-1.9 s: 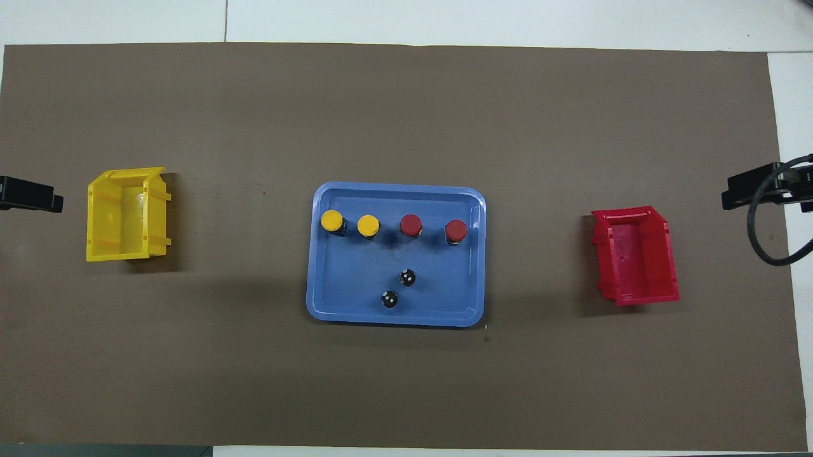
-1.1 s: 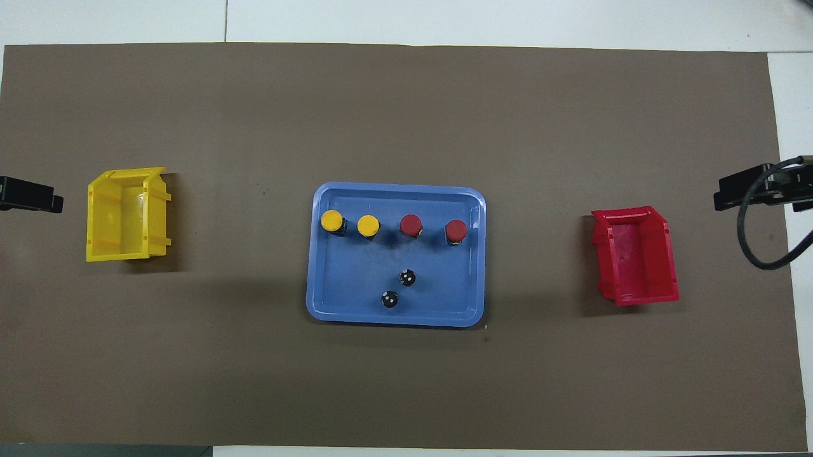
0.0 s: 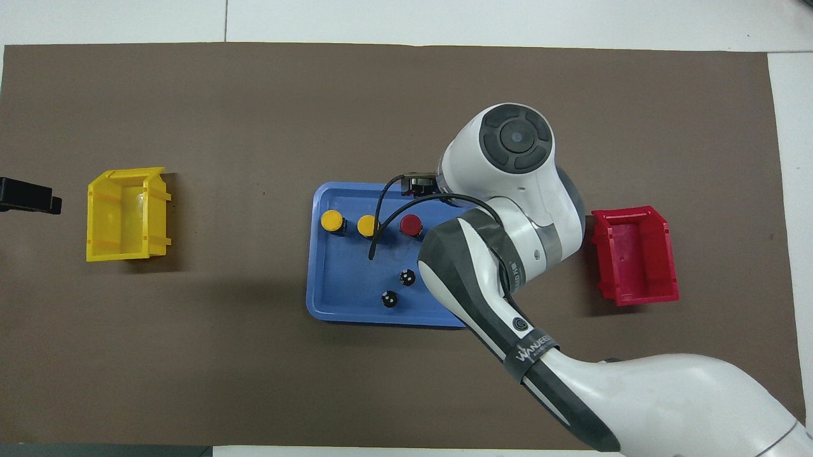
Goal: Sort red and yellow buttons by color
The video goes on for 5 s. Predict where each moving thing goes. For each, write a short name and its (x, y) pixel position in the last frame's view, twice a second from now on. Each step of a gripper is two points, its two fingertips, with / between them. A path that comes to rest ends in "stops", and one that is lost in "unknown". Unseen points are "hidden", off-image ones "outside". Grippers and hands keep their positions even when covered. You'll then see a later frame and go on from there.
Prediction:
red button: hidden (456, 232) hidden hidden (647, 227) (651, 257) (639, 270) (638, 270) hidden (638, 270) (638, 270)
yellow button: (333, 222) (333, 222) (333, 222) (333, 222) (333, 222) (333, 222) (327, 220) (294, 207) (187, 205) (96, 221) (119, 232)
robot's left gripper: (52, 205)/outside (52, 204)/outside (52, 205)/outside (91, 188)/(27, 194) (303, 192)/(265, 199) (335, 200)/(301, 206) (344, 217)/(310, 222) (333, 209)/(314, 215) (155, 190)/(129, 193) (90, 216)/(67, 217) (116, 227)/(95, 228)
robot's right gripper: (469, 192)/(420, 190) (476, 218)/(434, 218) (469, 233)/(439, 233) (500, 212)/(479, 212) (665, 226)/(643, 230) (665, 252)/(646, 257) (651, 267)/(632, 271) (653, 268)/(626, 274) (659, 225)/(622, 233) (466, 207)/(428, 208) (435, 214)/(403, 215)

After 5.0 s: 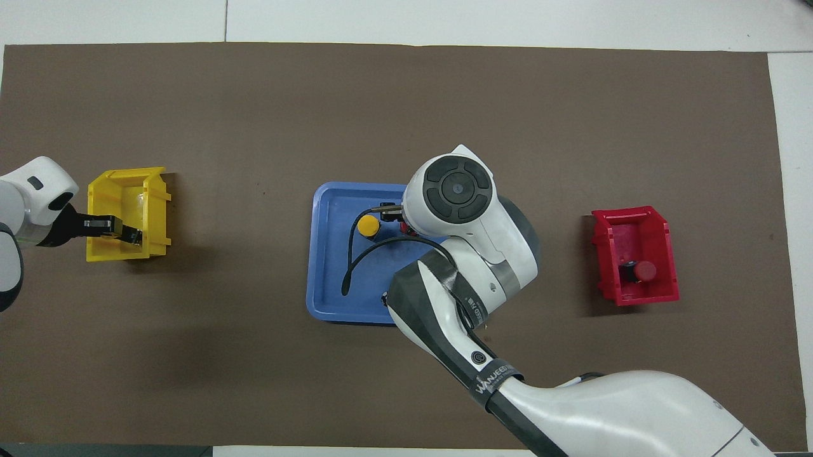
red button: (410, 226) (410, 226) hidden hidden (571, 202) (642, 223) (635, 233) (630, 236) stops
yellow button: (368, 227) (368, 227) (368, 227) (368, 227) (368, 227) (368, 227) (368, 227) (368, 227) (305, 204) (181, 176) (129, 186)
robot's left gripper: (117, 228)/(97, 229) (124, 227)/(96, 228) (108, 210)/(59, 211) (101, 199)/(47, 199) (307, 187)/(255, 197) (379, 198)/(332, 206) (385, 212)/(342, 218) (373, 219)/(353, 223) (323, 189)/(301, 195) (114, 164)/(89, 165) (102, 175)/(79, 175)
robot's right gripper: (435, 214)/(403, 215) (431, 214)/(401, 215) (422, 224)/(393, 225) (443, 209)/(422, 209) (611, 190)/(588, 194) (658, 215)/(639, 221) (644, 226)/(625, 231) (635, 228)/(617, 233) (643, 230)/(615, 239) (707, 206)/(659, 223) (794, 223)/(729, 237)

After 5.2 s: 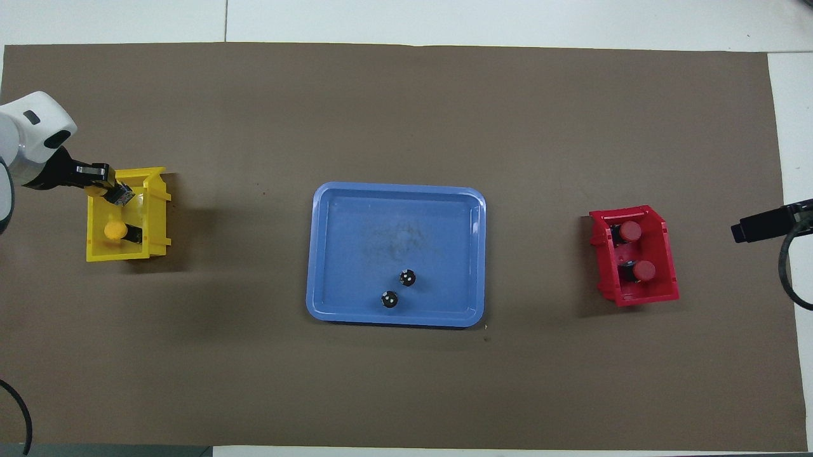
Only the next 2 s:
robot's left gripper: (109, 182)/(86, 182) (125, 186)/(103, 185) (125, 193)/(103, 193) (125, 190)/(93, 189) (89, 172)/(32, 170)
robot's right gripper: (808, 218)/(740, 231) outside/(757, 209) stops

